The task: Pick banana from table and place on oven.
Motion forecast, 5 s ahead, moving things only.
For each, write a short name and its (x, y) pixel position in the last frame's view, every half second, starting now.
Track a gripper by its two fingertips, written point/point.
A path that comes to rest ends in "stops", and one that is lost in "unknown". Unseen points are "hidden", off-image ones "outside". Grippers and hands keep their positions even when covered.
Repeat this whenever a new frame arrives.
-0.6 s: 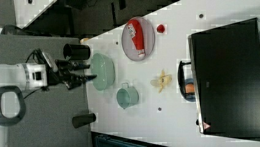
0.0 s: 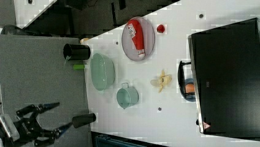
peeled yellow toy banana: (162, 81) (162, 81) (162, 81) (163, 81) (164, 82) (164, 82) (164, 84) (163, 86) (163, 86) (163, 86) hidden
black robot gripper: (60, 104)/(72, 123) (97, 93)/(108, 111) (133, 83)/(143, 98) (151, 82)/(160, 95) (162, 83)/(170, 94) (162, 82)/(166, 86) (139, 78)/(143, 83) (116, 74)/(120, 80) (136, 76)/(140, 83) (178, 81)/(182, 90) (181, 82)/(188, 92)

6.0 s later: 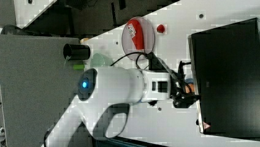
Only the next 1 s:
black robot gripper: (187, 82)/(201, 97) (135, 88)/(147, 102) (82, 93)/(93, 108)

